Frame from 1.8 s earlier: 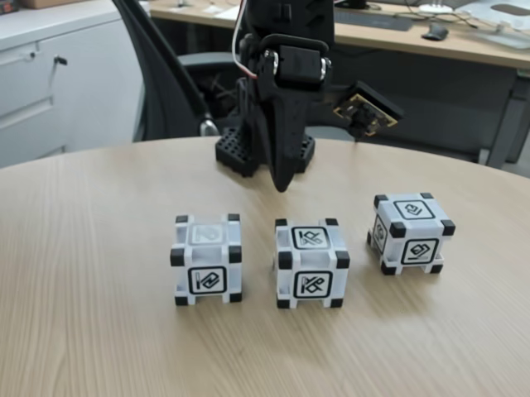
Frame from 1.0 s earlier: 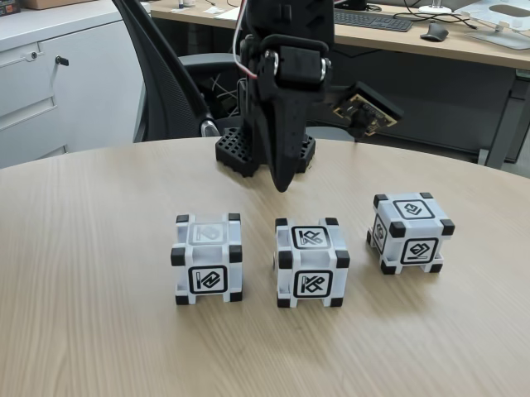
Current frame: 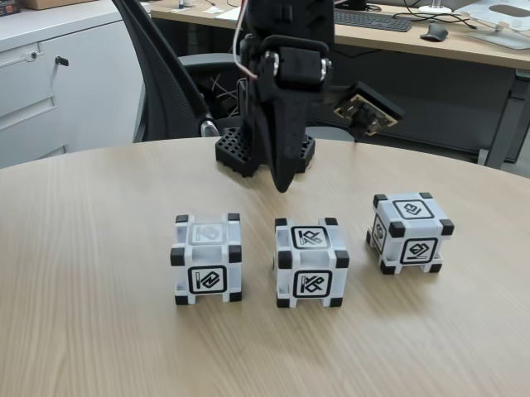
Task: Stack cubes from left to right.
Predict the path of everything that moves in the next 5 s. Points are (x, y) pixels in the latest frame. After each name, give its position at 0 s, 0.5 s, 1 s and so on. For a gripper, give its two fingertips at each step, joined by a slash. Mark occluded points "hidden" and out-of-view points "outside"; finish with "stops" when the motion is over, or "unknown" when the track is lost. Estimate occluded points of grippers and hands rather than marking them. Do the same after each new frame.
white cube with black corners: (411, 233) (411, 233) (411, 233) (411, 233) (411, 233) (411, 233) (411, 233) (411, 233) (410, 231) (414, 225) (434, 210)
gripper: (285, 195)/(285, 195) (286, 186)/(286, 186) (297, 188)/(297, 188) (294, 214)/(294, 214) (290, 196)/(290, 196) (312, 195)/(312, 195) (392, 181)/(403, 195) (396, 178)/(426, 226) (385, 210)/(403, 259) (387, 212)/(402, 247) (425, 192)/(448, 217)

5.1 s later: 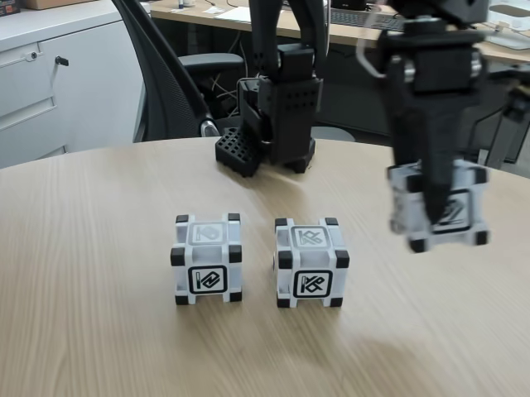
white cube with black corners: (438, 206) (326, 222) (239, 222) (203, 211) (218, 196) (216, 198) (208, 207) stops
gripper: (410, 198)/(428, 223) (315, 214)/(309, 241) (233, 211)/(206, 236) (206, 200)/(172, 225) (219, 182)/(191, 211) (219, 182)/(192, 211) (219, 179)/(179, 224) (258, 179)/(219, 236) (334, 177)/(336, 237) (329, 191)/(336, 266) (317, 204)/(319, 286)

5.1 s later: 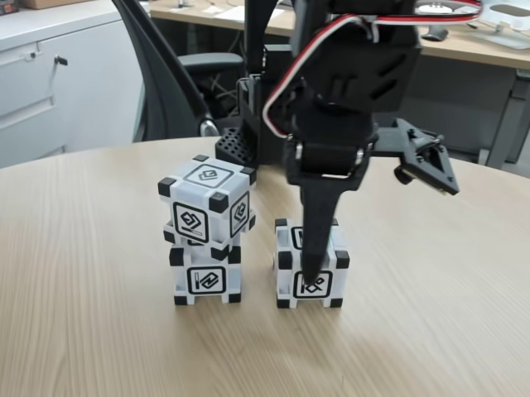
white cube with black corners: (311, 262) (310, 261) (310, 254) (316, 249) (342, 217) (332, 136) (222, 134) (228, 137) (232, 136) (235, 134) (238, 132)
gripper: (309, 206)/(305, 289) (297, 213)/(286, 298) (299, 236)/(295, 280) (304, 239)/(299, 281) (320, 207)/(320, 235) (307, 148)/(307, 149) (218, 142)/(192, 141) (226, 137)/(197, 146) (235, 126)/(210, 142) stops

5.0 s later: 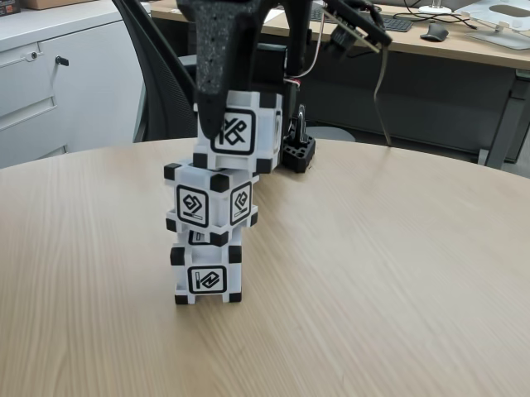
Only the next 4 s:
white cube with black corners: (238, 132) (238, 132) (237, 132) (237, 136) (228, 150) stops
gripper: (234, 124)/(213, 141) (234, 124)/(213, 141) (234, 125)/(211, 141) (234, 124)/(214, 142) (234, 122)/(206, 147) (235, 120)/(203, 148) (286, 121)/(283, 150) (313, 91)/(313, 91) (313, 91)/(313, 91)

